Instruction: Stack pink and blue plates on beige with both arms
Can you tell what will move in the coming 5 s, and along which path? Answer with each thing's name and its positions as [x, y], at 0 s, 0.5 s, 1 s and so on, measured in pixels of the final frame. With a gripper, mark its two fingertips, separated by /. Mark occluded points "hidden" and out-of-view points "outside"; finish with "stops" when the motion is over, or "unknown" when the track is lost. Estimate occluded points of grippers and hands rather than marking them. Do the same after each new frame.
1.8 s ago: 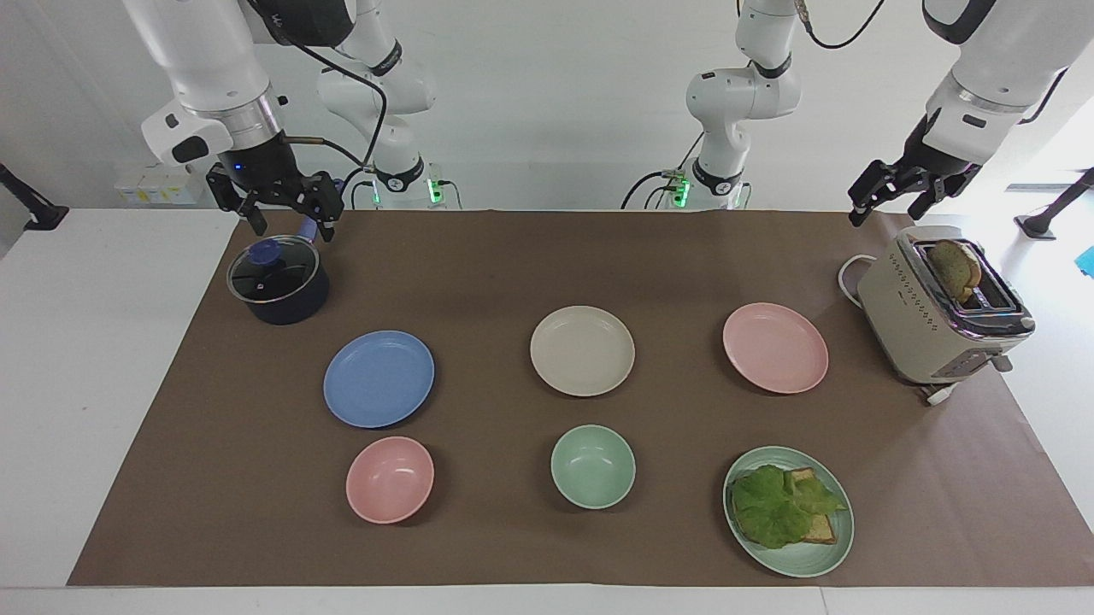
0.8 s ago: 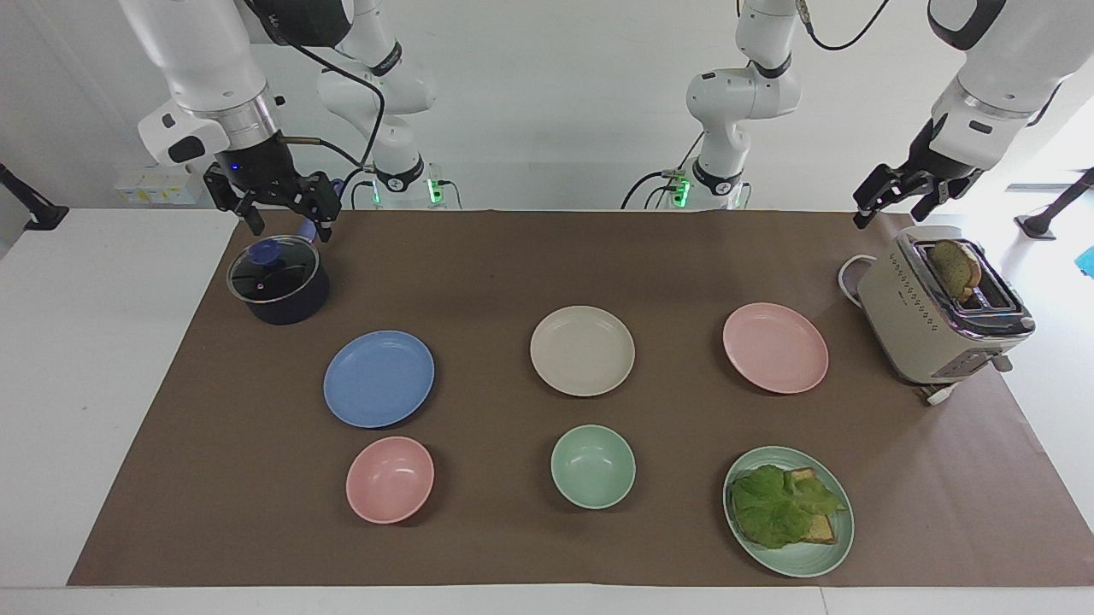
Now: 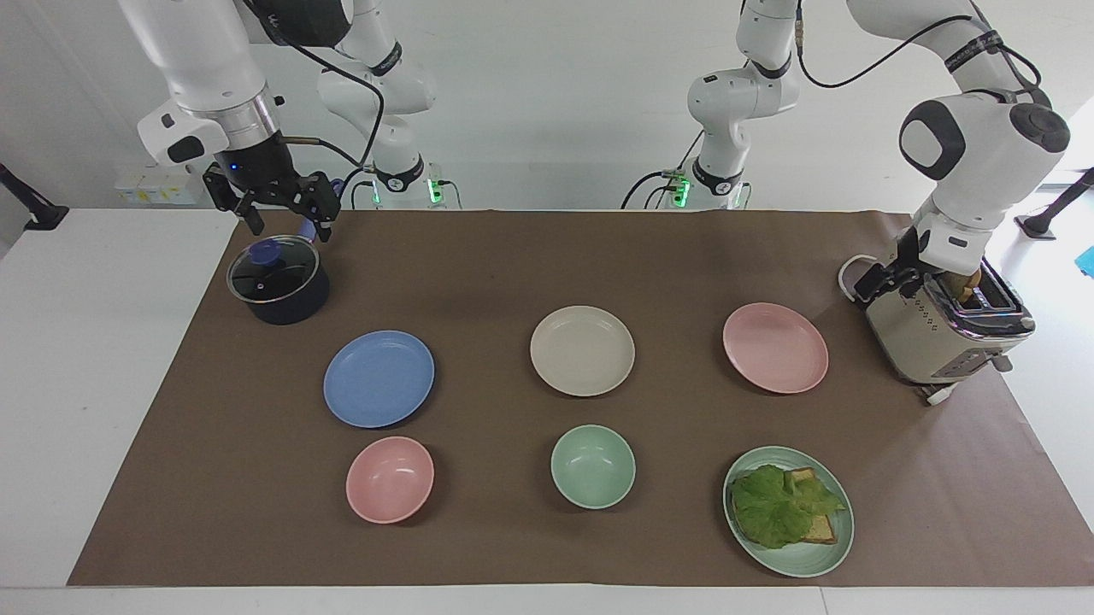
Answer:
pink plate: [774, 347] [774, 347] [775, 347] [777, 347] [756, 337] [672, 328] [609, 331] [587, 343] stops
robot's left gripper: [863, 306]/[905, 293] [829, 342]/[868, 330] [808, 349]/[845, 335] [812, 336]/[819, 334] [803, 313]/[805, 312] [711, 304]/[713, 304] [646, 309]/[648, 309] [630, 320]/[642, 317] [631, 324]/[670, 316] [747, 318]/[794, 314] [826, 276]/[883, 277]
robot's right gripper: [261, 230]/[324, 236] [261, 230]/[324, 237] [259, 230]/[321, 237] [260, 229]/[321, 236] [259, 229]/[321, 235] [258, 228]/[319, 236] [255, 228]/[316, 236] [255, 228]/[316, 236] [255, 228]/[316, 236] [255, 228]/[316, 236] [248, 254]/[310, 259]

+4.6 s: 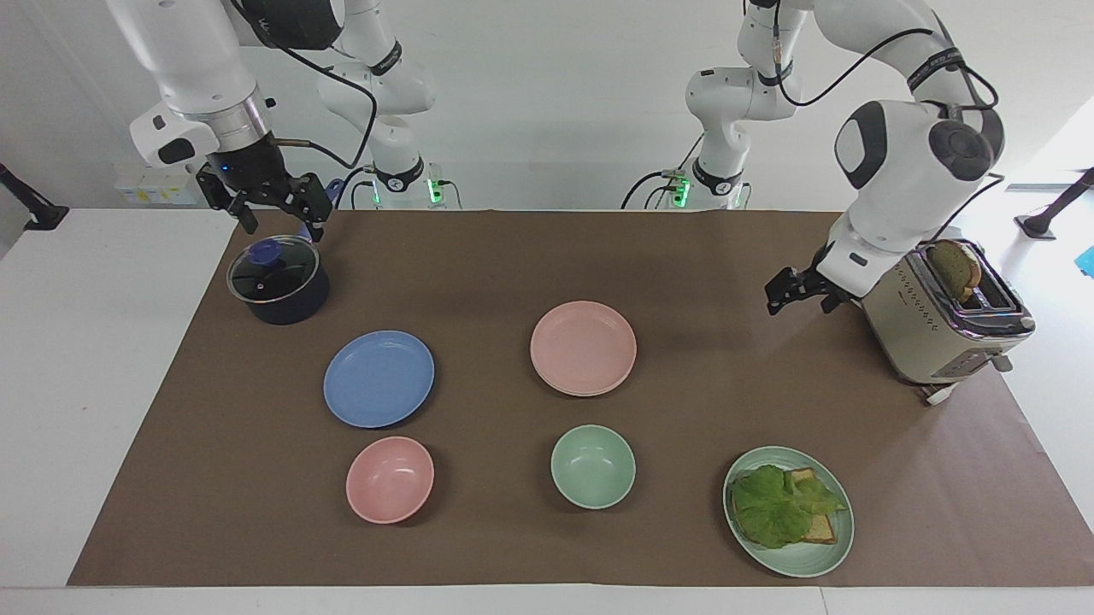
blue plate: [380, 378] [380, 378] [380, 378] [380, 378] [380, 378] [385, 378] [410, 366] [471, 347] [548, 332] [575, 335] [579, 341]
robot's left gripper: [775, 310]/[825, 308] [827, 268]/[885, 269] [843, 243]/[903, 244] stops
robot's right gripper: [254, 229]/[316, 236] [251, 274]/[312, 278] [276, 360]/[330, 362] [299, 379]/[347, 376] [311, 387]/[349, 382] [339, 386]/[345, 385] [346, 378]/[348, 377] [418, 348]/[421, 347] [499, 332]/[502, 332] [526, 335]/[529, 335] [533, 343]/[536, 343]

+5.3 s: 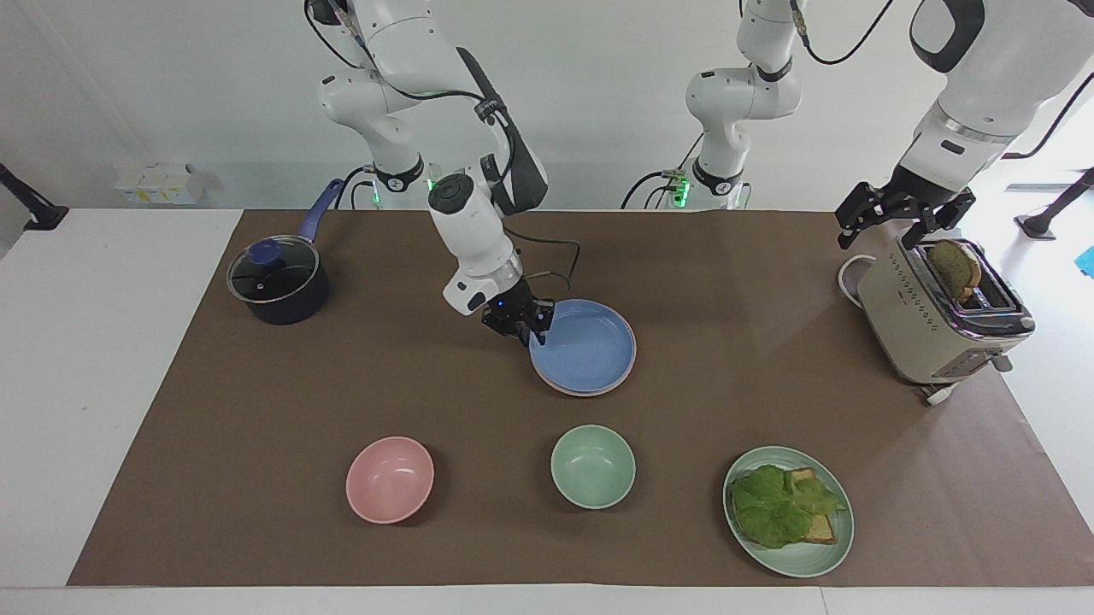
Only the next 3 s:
robot's right gripper: [527, 344]/[542, 342] [511, 343]/[556, 337] [418, 331]/[467, 329] [323, 275]/[377, 278] [277, 220]/[337, 225] [262, 220]/[324, 227] [259, 210]/[318, 218]

